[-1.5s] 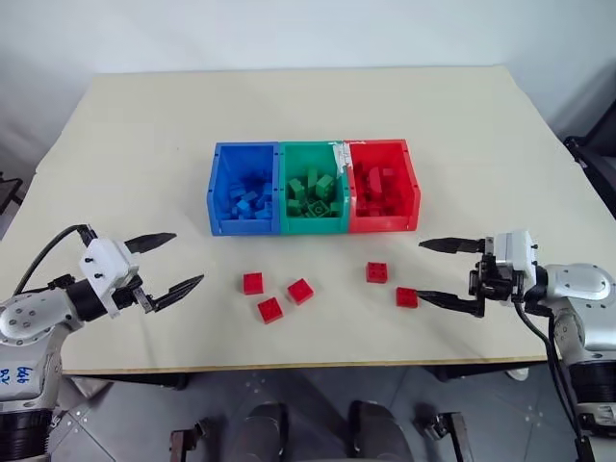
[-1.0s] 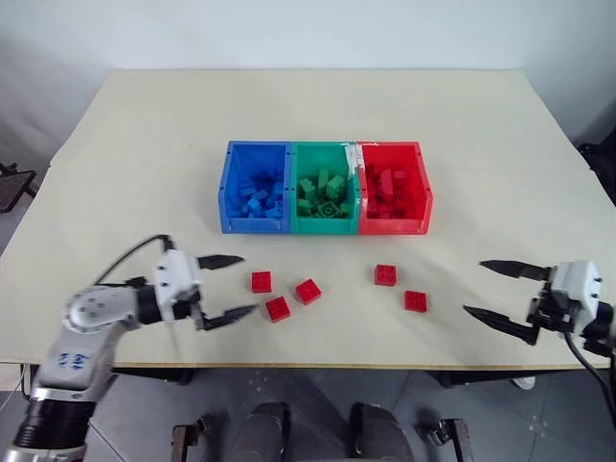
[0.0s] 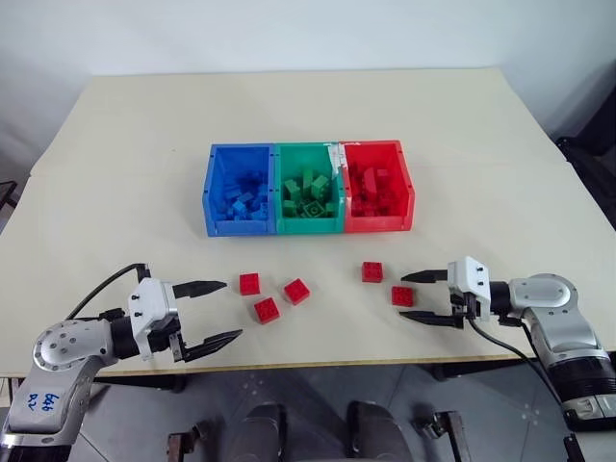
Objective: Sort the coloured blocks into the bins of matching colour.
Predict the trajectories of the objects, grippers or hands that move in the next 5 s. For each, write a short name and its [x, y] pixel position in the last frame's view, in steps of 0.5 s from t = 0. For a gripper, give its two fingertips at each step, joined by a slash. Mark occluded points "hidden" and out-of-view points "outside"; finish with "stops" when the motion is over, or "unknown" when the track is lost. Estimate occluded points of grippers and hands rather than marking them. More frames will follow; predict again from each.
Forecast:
red block: [402, 296] [385, 252] [368, 208] [358, 190] [354, 189] [357, 189] [355, 189] [355, 189] stops
red block: [372, 271] [373, 272] [374, 273] [373, 272] [370, 271] [370, 272] [374, 226] [378, 178] [365, 206] stops
left gripper: [227, 284]/[243, 331] [215, 275]/[236, 317] [202, 266]/[229, 304] [231, 266]/[250, 309] [259, 274]/[270, 320] [232, 278]/[248, 323] [213, 275]/[235, 317] [198, 267]/[226, 302] [163, 276]/[194, 307] [182, 282]/[209, 316] [277, 269]/[295, 306]
right gripper: [400, 279]/[398, 313] [394, 228]/[382, 259] [388, 176]/[366, 206] [428, 205]/[404, 240] [439, 260]/[428, 299] [384, 257]/[378, 287] [381, 222]/[373, 239] [393, 162]/[377, 185] [394, 198]/[381, 239] [407, 255]/[406, 303] [417, 271]/[413, 320]

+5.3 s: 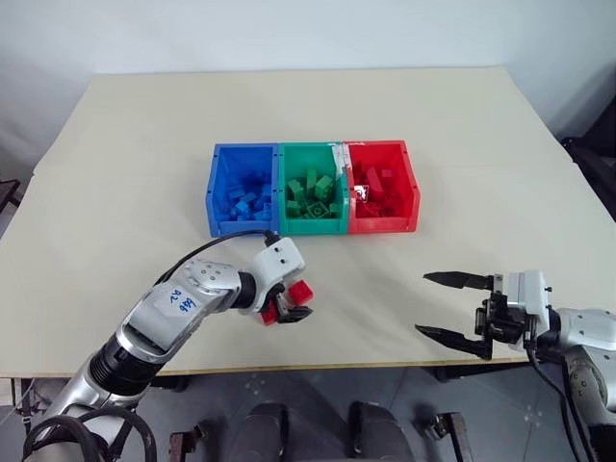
red block: [300, 293] [334, 249] [367, 206] [378, 190] [367, 200] [364, 200] [362, 200] [364, 201] [370, 202] [375, 203] [375, 202]
red block: [270, 312] [272, 311] [274, 310] [273, 309] [270, 311] [268, 312] [266, 312] [268, 314] [290, 288] [345, 222] [389, 188]
left gripper: [297, 280]/[313, 311] [329, 238]/[345, 263] [361, 196]/[376, 216] [375, 167]/[393, 197] [286, 215]/[303, 258] [198, 269]/[215, 312] [228, 284]/[243, 328] [266, 297]/[279, 331] [287, 278]/[300, 301] [340, 213]/[355, 231] [376, 163]/[394, 187]
right gripper: [423, 276]/[414, 325] [445, 258]/[423, 299] [467, 239]/[432, 273] [470, 227]/[430, 258] [427, 235]/[402, 276] [398, 250]/[390, 298] [397, 273]/[398, 326] [395, 286]/[398, 341] [405, 274]/[401, 326] [438, 260]/[416, 301] [459, 248]/[423, 282]

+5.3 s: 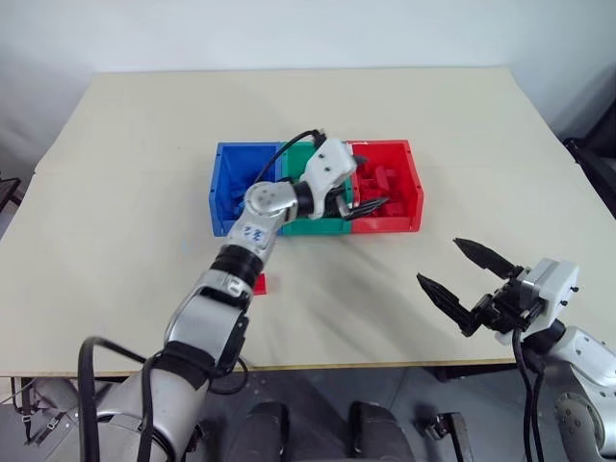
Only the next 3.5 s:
red block: [371, 199] [365, 198] [365, 199] [363, 198] [367, 199] [372, 201] [367, 203] [359, 204]
red block: [256, 284] [251, 285] [252, 285] [250, 286] [272, 267] [350, 195] [358, 195] [361, 194]
left gripper: [369, 160]/[389, 198] [242, 245]/[258, 285] [235, 259]/[249, 300] [255, 265]/[262, 302] [277, 257]/[284, 277] [348, 183]/[363, 204] [335, 168]/[352, 200] [294, 172]/[314, 213]
right gripper: [452, 240]/[417, 274] [401, 249]/[391, 296] [389, 268]/[388, 319] [394, 279]/[394, 330] [411, 272]/[403, 320] [454, 240]/[427, 278] [445, 243]/[418, 281] [430, 245]/[405, 284]

